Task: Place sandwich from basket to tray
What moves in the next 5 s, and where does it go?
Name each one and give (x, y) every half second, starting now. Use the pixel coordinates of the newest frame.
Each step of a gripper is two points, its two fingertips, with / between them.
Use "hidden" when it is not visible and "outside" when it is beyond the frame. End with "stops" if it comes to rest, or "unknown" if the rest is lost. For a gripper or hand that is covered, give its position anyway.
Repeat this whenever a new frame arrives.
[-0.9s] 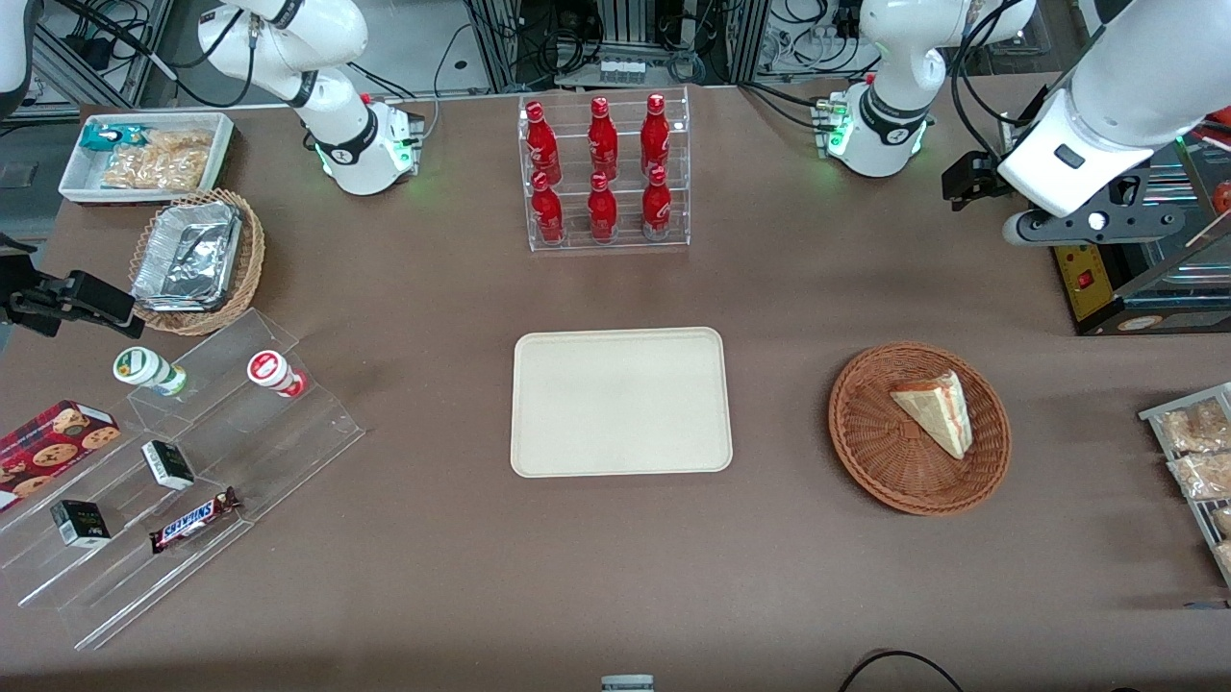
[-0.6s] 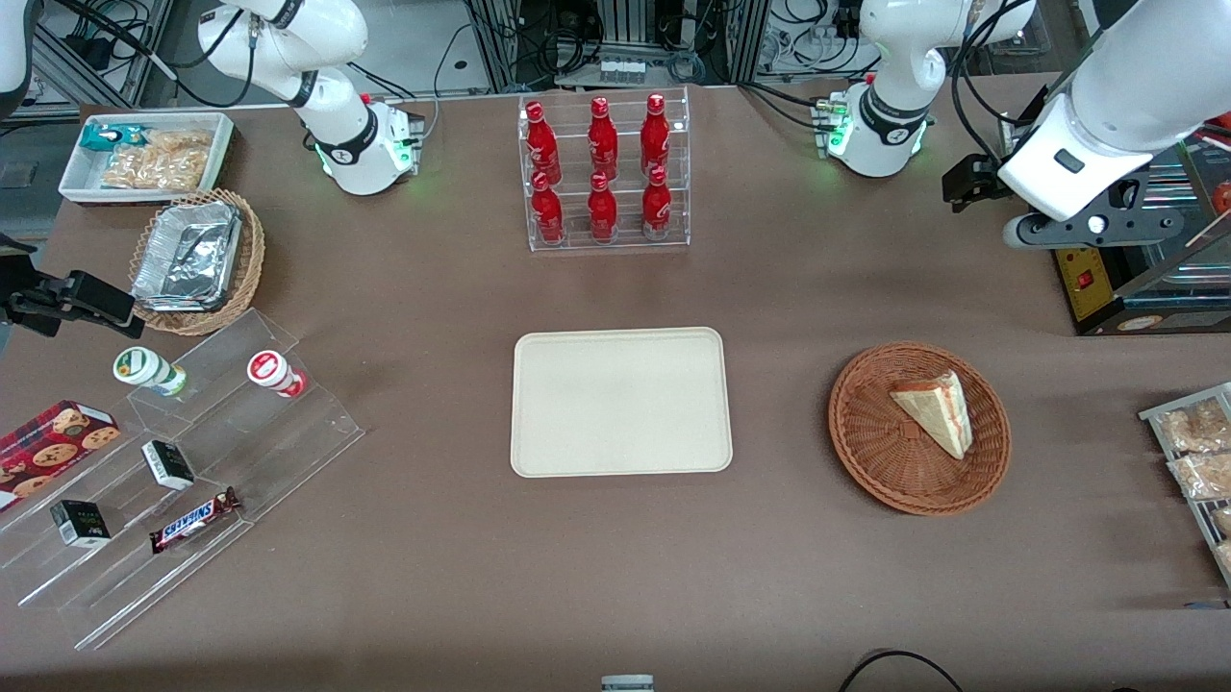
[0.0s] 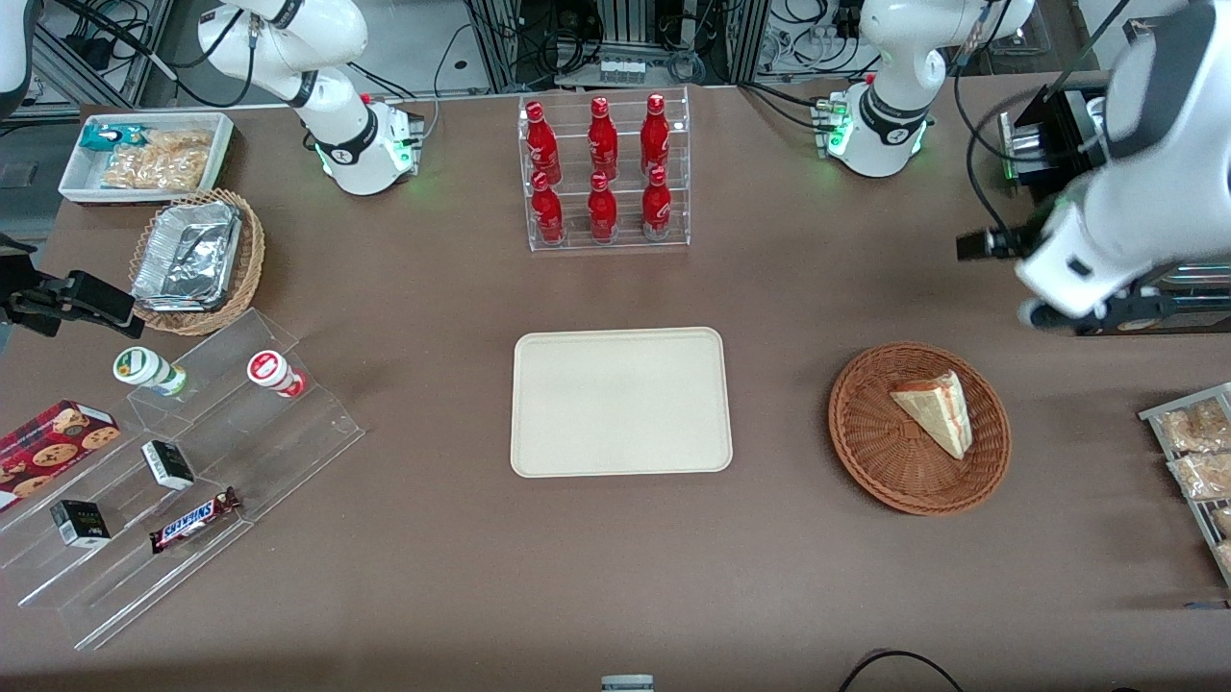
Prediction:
triangular sandwich: (935, 411) (935, 411) (935, 411) (935, 411) (915, 399) (787, 385) (655, 382) (645, 408) (633, 407) stops
gripper: (969, 256)/(1045, 248) (941, 359)/(998, 343) (928, 393)/(973, 364) (918, 406)/(947, 382) (923, 391)/(933, 383) (777, 336)/(786, 335) (656, 335)/(665, 335) (639, 375)/(649, 374) (622, 376)/(646, 373) (603, 385)/(654, 379) (689, 388)/(751, 375)

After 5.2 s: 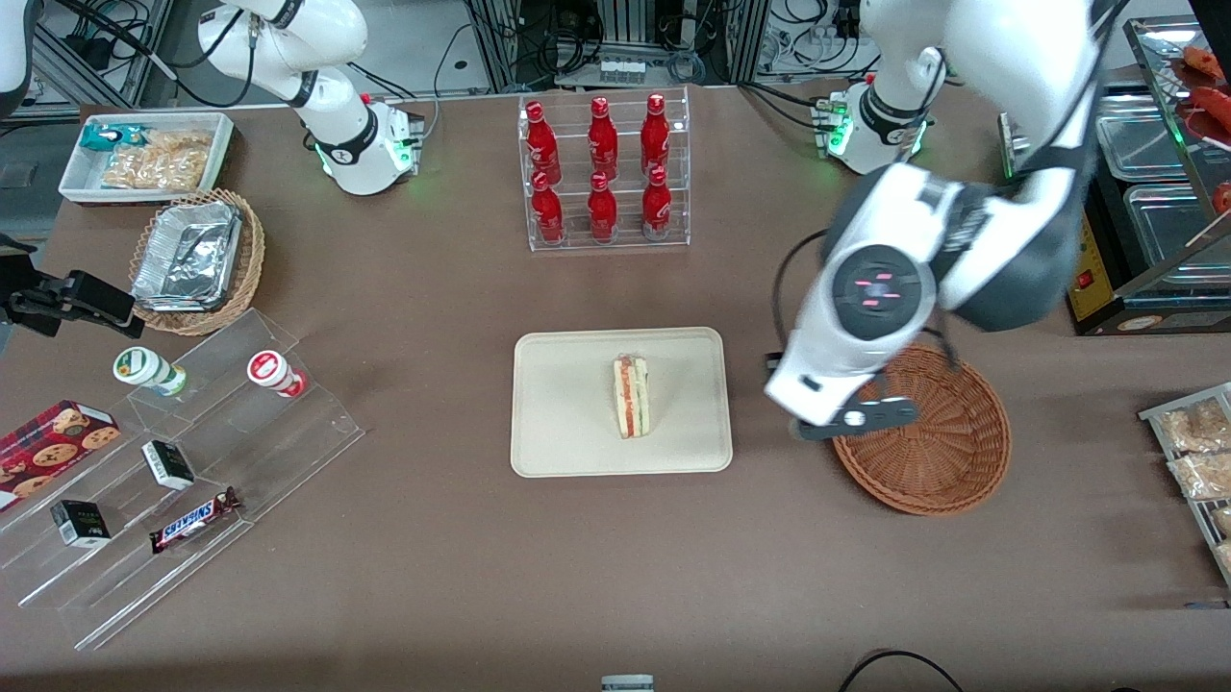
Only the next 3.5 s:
gripper: (785, 377)/(853, 364) (931, 312)/(1006, 294) (930, 241)/(1009, 223) (931, 237)/(1012, 227) (959, 234)/(1042, 227) (955, 224)/(1039, 220) (957, 223)/(1038, 222) (968, 236)/(1051, 236)

